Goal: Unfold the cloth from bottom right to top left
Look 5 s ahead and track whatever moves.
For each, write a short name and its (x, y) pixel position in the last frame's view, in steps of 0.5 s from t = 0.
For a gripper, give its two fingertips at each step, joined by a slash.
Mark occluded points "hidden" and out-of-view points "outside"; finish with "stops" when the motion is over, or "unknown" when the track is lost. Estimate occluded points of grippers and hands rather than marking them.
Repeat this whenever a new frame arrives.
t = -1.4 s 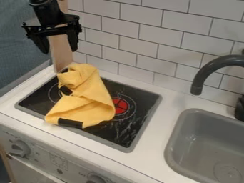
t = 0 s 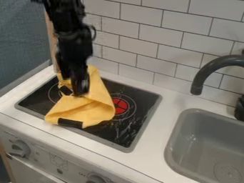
yellow cloth: (82, 97) (82, 97) (82, 97) (83, 98) (84, 100) (85, 103) (85, 98) (85, 91) (83, 78) (73, 74) (69, 79)
black robot gripper: (78, 96)/(67, 79) (80, 108)/(72, 92) (82, 121)/(76, 105) (84, 132)/(80, 117) (83, 132)/(81, 121) (83, 132)/(82, 125) (83, 115)/(82, 110) (84, 94)/(83, 89) (82, 70)/(80, 66) (67, 65)/(66, 61) (65, 75)/(64, 71)

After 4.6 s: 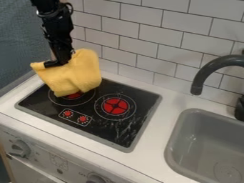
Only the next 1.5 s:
yellow cloth: (71, 73) (70, 80) (71, 82) (72, 85)
black robot gripper: (64, 64)/(63, 60) (65, 76)/(64, 72) (67, 82)/(64, 77) (68, 88)/(65, 82)

